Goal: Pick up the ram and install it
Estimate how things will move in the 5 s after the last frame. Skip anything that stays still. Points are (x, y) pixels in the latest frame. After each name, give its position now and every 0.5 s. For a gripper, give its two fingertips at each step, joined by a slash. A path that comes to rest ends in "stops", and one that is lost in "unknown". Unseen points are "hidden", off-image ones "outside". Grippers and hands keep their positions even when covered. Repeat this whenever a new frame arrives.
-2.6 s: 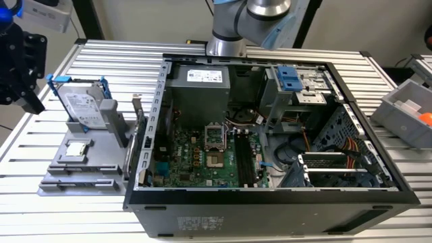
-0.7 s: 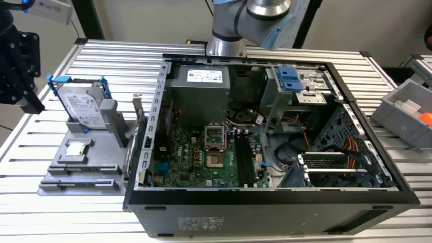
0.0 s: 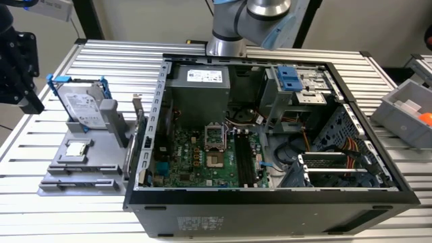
gripper: (36, 111)/(36, 111) (36, 111)/(36, 111) (36, 111)/(36, 111) (36, 111)/(36, 111) (36, 111)/(36, 111) (36, 111)/(36, 111) (40, 92)/(25, 123) (41, 85)/(20, 128) stops

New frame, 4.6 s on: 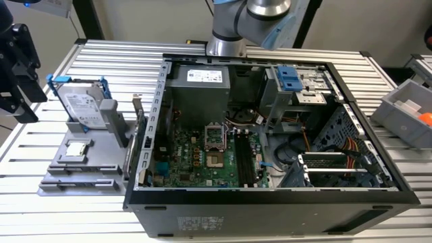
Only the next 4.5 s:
gripper: (41, 85)/(20, 128) (41, 85)/(21, 128) (43, 86)/(20, 129) (45, 88)/(21, 131) (45, 89)/(22, 132) (46, 90)/(23, 133) (47, 92)/(24, 135) (48, 94)/(26, 136) (49, 95)/(27, 138) (50, 97)/(28, 139)

